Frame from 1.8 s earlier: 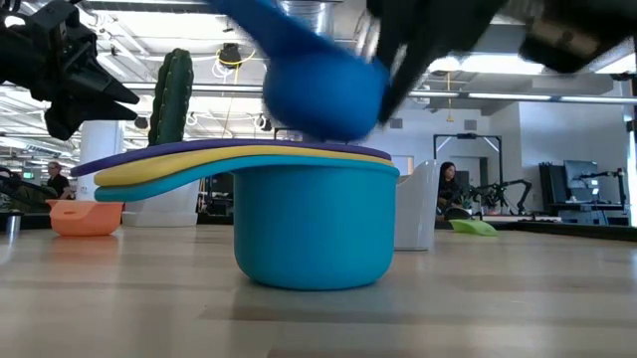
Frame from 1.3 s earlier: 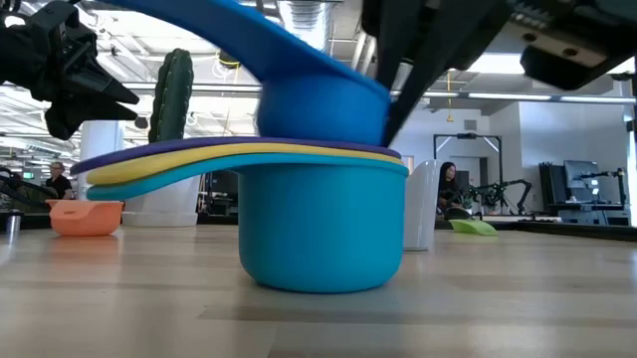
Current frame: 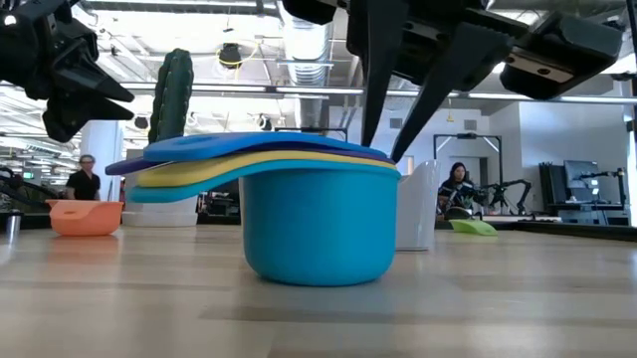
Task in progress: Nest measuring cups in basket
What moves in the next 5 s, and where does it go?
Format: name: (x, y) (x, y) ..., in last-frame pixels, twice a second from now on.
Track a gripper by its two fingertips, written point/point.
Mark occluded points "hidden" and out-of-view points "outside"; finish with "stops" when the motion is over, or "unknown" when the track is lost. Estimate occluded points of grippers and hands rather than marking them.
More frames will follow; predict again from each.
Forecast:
blue measuring cup: (297, 168) (298, 168) (299, 168) (299, 168) (299, 168) (295, 164) (283, 150) (287, 160) (296, 169) (306, 174) (306, 174)
yellow measuring cup: (299, 198) (300, 198) (302, 198) (302, 198) (302, 198) (301, 197) (297, 193) (298, 196) (304, 199) (312, 202) (312, 202)
purple measuring cup: (292, 187) (293, 187) (294, 187) (294, 187) (294, 187) (292, 183) (285, 169) (290, 180) (298, 188) (307, 192) (307, 192)
robot's left gripper: (133, 110)/(132, 95) (126, 109)/(122, 94) (113, 115)/(112, 114) (151, 161)/(151, 160) (164, 186)/(164, 186) (187, 184)/(187, 184) (210, 160)/(210, 160) (178, 194)/(178, 194) (237, 189)/(237, 189) (246, 168)/(246, 168) (241, 117)/(241, 117)
robot's right gripper: (367, 147)/(400, 159) (417, 82)/(458, 98) (482, 81)/(514, 98) (459, 62)/(481, 77) (415, 152)/(420, 155) (381, 159)/(386, 162) (346, 147)/(350, 150) (391, 142)/(395, 145) (348, 161)/(353, 164) (399, 112)/(407, 118) (384, 93)/(393, 103)

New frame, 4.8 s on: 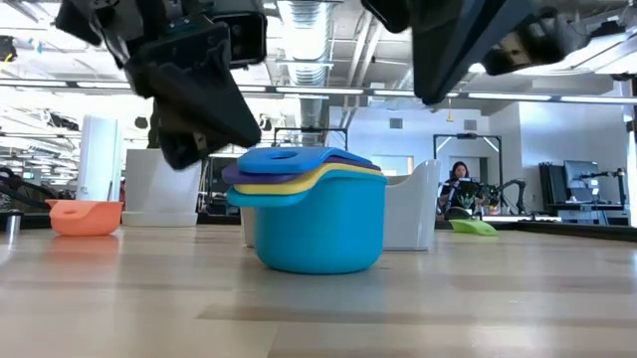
robot's left gripper: (252, 135)/(252, 135) (209, 105)/(209, 105) (182, 107)/(182, 107) (212, 107)/(214, 103) (228, 96)/(230, 92) (194, 114)/(196, 111) (181, 122)/(183, 119) stops
robot's right gripper: (417, 93)/(426, 101) (350, 80)/(356, 91) (319, 56)/(322, 64) (347, 51)/(346, 60) (369, 32)/(362, 44) (290, 83)/(283, 95) (303, 150)/(293, 154) (299, 153)/(288, 154) (316, 167)/(303, 167) (319, 170)/(309, 170) (313, 168)/(312, 168)

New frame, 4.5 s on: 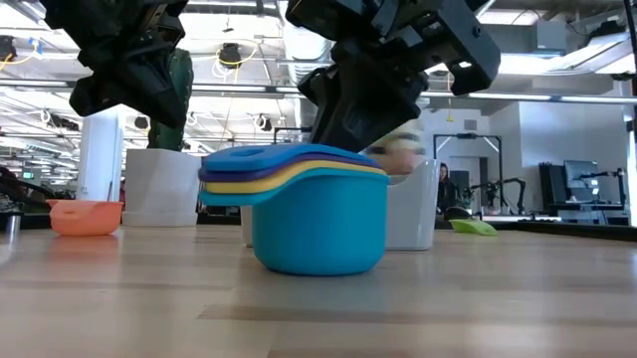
blue measuring cup: (299, 173) (304, 170) (305, 107) (414, 192) (464, 221) (500, 238) stops
orange measuring cup: (85, 217) (85, 217) (85, 217) (85, 217) (85, 217) (85, 217) (85, 217) (156, 156) (259, 116) (335, 98) (323, 145)
robot's left gripper: (183, 122)/(185, 119) (183, 122)/(185, 119) (183, 122)/(185, 119) (184, 122)/(186, 120) (179, 131)/(182, 129) (100, 174)/(105, 174) (66, 210)/(84, 213) (142, 170)/(142, 170) (306, 85)/(306, 85) (334, 125)/(334, 125) (326, 146)/(331, 140)
robot's right gripper: (318, 170)/(309, 170) (312, 168)/(312, 168) (325, 60)/(325, 60) (401, 72)/(401, 72) (453, 87)/(453, 88) (441, 94)/(443, 100) (475, 36)/(478, 68) (520, 27)/(522, 45) (533, 51)/(535, 58) (550, 43)/(552, 50) (548, 41)/(550, 50)

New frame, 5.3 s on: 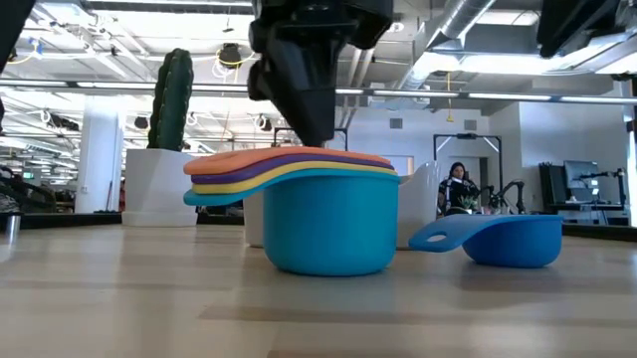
blue measuring cup: (500, 238) (500, 238) (500, 238) (527, 191) (494, 106) (379, 24) (321, 20) (316, 32) (319, 31) (321, 26) (320, 22)
robot's left gripper: (320, 150)/(330, 141) (299, 101)/(305, 99) (257, 82)/(261, 78) (210, 79)/(213, 75) (199, 70)/(202, 66) (168, 32)/(171, 27) (143, 52)/(146, 48) (142, 63)/(143, 60) (138, 82)/(140, 80) (155, 100)/(157, 96) (144, 110)/(145, 104)
robot's right gripper: (545, 41)/(549, 55) (527, 111)/(538, 142) (493, 192)/(488, 206) (522, 241)/(517, 244) (480, 117)/(477, 120) (376, 47)/(374, 50) (311, 44)/(310, 48) (312, 66)/(311, 70) (316, 65)/(314, 69) (318, 57)/(317, 62) (319, 54)/(318, 59)

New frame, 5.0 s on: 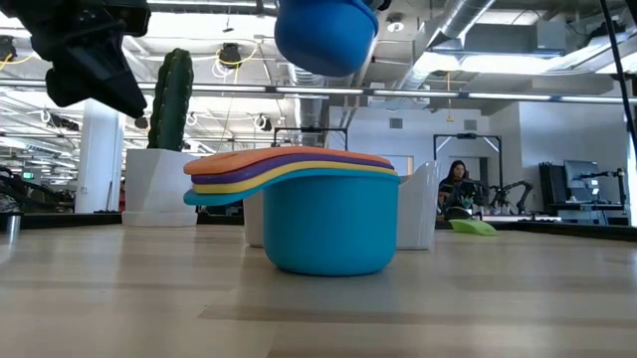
blue measuring cup: (320, 22) (331, 78) (326, 118) (314, 147) (311, 167) stops
robot's left gripper: (144, 110)/(145, 104) (149, 118)/(150, 113) (144, 120)/(145, 115) (141, 123)/(142, 119) (150, 122)/(152, 118) (222, 102)/(233, 90) (238, 127)/(252, 115) (272, 134)/(283, 124) (294, 138)/(303, 130) (295, 138)/(303, 131) (279, 135)/(285, 129)
robot's right gripper: (319, 54)/(318, 59) (319, 87)/(319, 91) (336, 140)/(335, 147) (329, 136)/(331, 155) (313, 22)/(319, 52) (412, 52)/(419, 76) (379, 71)/(385, 84) (377, 155)/(384, 162) (368, 177)/(377, 184) (369, 180)/(378, 187) (353, 179)/(362, 186)

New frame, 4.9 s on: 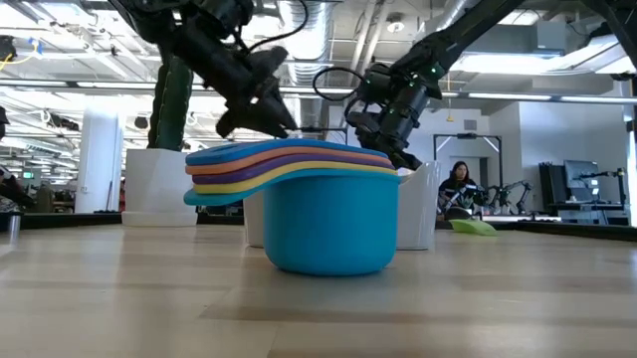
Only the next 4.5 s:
robot's left gripper: (289, 137)/(296, 130) (240, 140)/(244, 133) (233, 141)/(238, 135) stops
robot's right gripper: (357, 180)/(366, 187) (347, 180)/(359, 186) (323, 196)/(337, 203) (318, 213)/(330, 219) (320, 213)/(322, 214) (339, 216)/(339, 216) (339, 202)/(345, 205) (341, 203)/(353, 207) (339, 211)/(348, 215) (345, 213)/(346, 213)

